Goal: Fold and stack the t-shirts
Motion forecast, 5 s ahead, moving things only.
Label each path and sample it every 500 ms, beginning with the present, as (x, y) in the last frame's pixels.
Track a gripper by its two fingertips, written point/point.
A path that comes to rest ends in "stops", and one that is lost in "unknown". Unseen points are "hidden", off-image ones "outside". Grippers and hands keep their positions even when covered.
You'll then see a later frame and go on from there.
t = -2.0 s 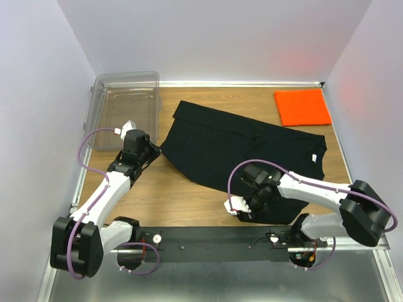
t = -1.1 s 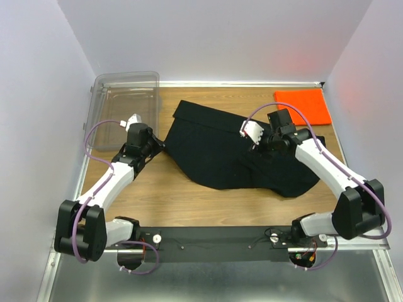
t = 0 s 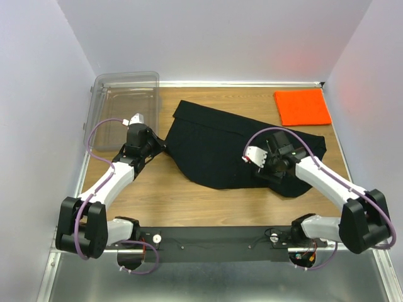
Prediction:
robot's left gripper: (166, 142)/(166, 142) (166, 142)/(166, 142) (166, 143)/(166, 143) (165, 144)/(165, 144) (163, 141)/(163, 141) (157, 141)/(157, 141) (156, 137)/(156, 137) (159, 132)/(159, 132) (161, 127)/(161, 127) (163, 123)/(163, 123) (164, 121)/(164, 121)
robot's right gripper: (271, 177)/(275, 163) (259, 186)/(259, 174) (258, 186)/(258, 176) (258, 176)/(258, 176) (262, 163)/(262, 163) (272, 157)/(272, 157) (292, 159)/(292, 159) (302, 161)/(302, 161) (302, 157)/(302, 157) (302, 153)/(302, 153) (302, 150)/(302, 150)

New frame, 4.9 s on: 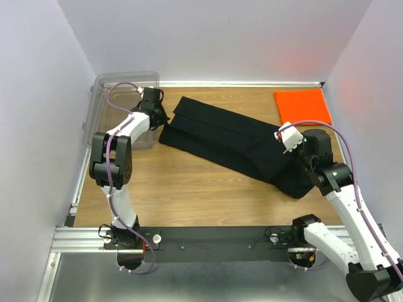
robot's left gripper: (165, 121)/(165, 121) (164, 120)/(164, 120) (166, 119)/(166, 119) (167, 116)/(167, 116) (165, 115)/(176, 112) (173, 113)/(183, 113) (184, 138)/(188, 137) (183, 138)/(187, 138) (183, 138)/(187, 138) (180, 121)/(186, 121) (155, 93)/(169, 93)
robot's right gripper: (302, 150)/(302, 150) (302, 147)/(302, 147) (302, 148)/(302, 148) (304, 150)/(304, 150) (298, 152)/(298, 152) (291, 146)/(291, 146) (285, 134)/(285, 134) (282, 118)/(282, 118) (281, 121)/(281, 121) (277, 127)/(286, 121) (273, 153)/(279, 143)

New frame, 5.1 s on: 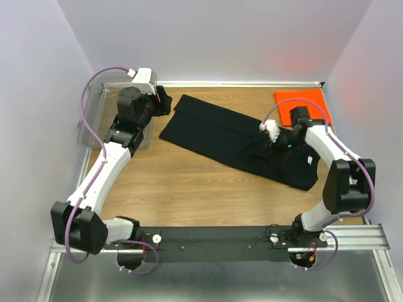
robot's left gripper: (158, 97)/(171, 98) (166, 103)/(178, 104) (168, 104)/(180, 106) (169, 106)/(181, 107) (172, 107)/(184, 109) (195, 148)/(204, 148) (194, 154)/(203, 151) (194, 156)/(202, 153) (193, 155)/(201, 152) (192, 151)/(200, 149) (193, 147)/(202, 146)
robot's right gripper: (269, 164)/(274, 154) (269, 161)/(275, 151) (273, 155)/(273, 155) (255, 139)/(260, 130) (281, 126)/(289, 120) (299, 175)/(306, 172) (293, 180)/(295, 180) (304, 180)/(305, 180) (313, 186)/(320, 184) (309, 178)/(315, 176) (301, 170)/(306, 171)

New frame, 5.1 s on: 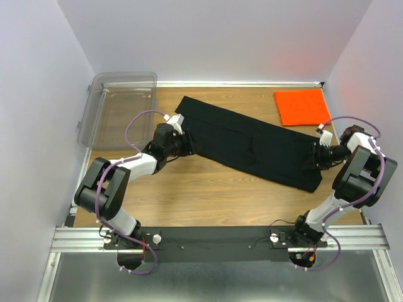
robot's left gripper: (193, 147)/(202, 147) (193, 149)/(202, 148) (193, 150)/(202, 149) (193, 154)/(201, 153) (193, 155)/(201, 154) (193, 154)/(201, 153) (192, 146)/(202, 146) (187, 149)/(198, 149) (187, 155)/(198, 154) stops
robot's right gripper: (301, 169)/(306, 170) (302, 167)/(307, 169) (302, 170)/(304, 171) (305, 168)/(305, 168) (310, 166)/(314, 167) (312, 180)/(317, 180) (322, 166)/(329, 165) (319, 175)/(325, 173) (316, 182)/(322, 179) (311, 181)/(316, 179) (310, 182)/(312, 181)

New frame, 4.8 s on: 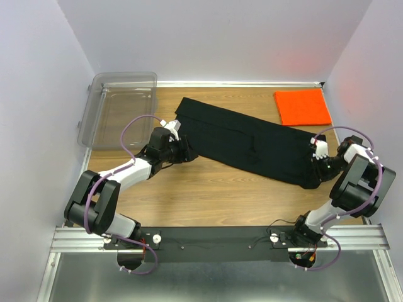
black t-shirt: (249, 144) (249, 144) (249, 144) (249, 144) (249, 144) (249, 144) (249, 144) (249, 144) (247, 146) (240, 153) (236, 157)
robot's left gripper: (187, 156)/(198, 155) (187, 156)/(197, 156) (186, 156)/(197, 155) (186, 155)/(197, 155) (181, 153)/(193, 152) (167, 143)/(179, 137) (171, 145)/(180, 139) (175, 143)/(176, 142) (174, 143)/(174, 143) (167, 171)/(167, 171) (161, 171)/(169, 163)
robot's right gripper: (309, 183)/(313, 181) (319, 176)/(320, 176) (311, 181)/(316, 179) (311, 183)/(311, 183) (315, 185)/(321, 183) (297, 166)/(305, 159) (294, 164)/(301, 158) (294, 164)/(301, 158) (294, 164)/(302, 157) (295, 162)/(303, 154) (301, 152)/(311, 152)

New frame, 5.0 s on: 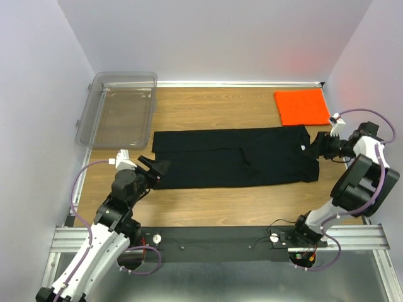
black t-shirt: (236, 157) (236, 157) (236, 157) (236, 157) (236, 157) (237, 155) (237, 152) (234, 147) stops
robot's left gripper: (160, 170)/(169, 162) (174, 130)/(189, 129) (169, 123)/(185, 126) (164, 125)/(180, 129) (163, 126)/(180, 130) (162, 126)/(179, 130) (160, 125)/(177, 129) (159, 125)/(176, 129) (161, 125)/(177, 129) (150, 119)/(168, 122) (124, 122)/(145, 123)
robot's right gripper: (301, 152)/(311, 152) (303, 135)/(314, 136) (298, 126)/(309, 127) (300, 128)/(305, 129) (301, 130)/(301, 130) (296, 120)/(296, 120) (293, 108)/(293, 108) (281, 96)/(281, 96) (277, 96)/(286, 94) (244, 132)/(250, 120) (197, 186)/(193, 172)

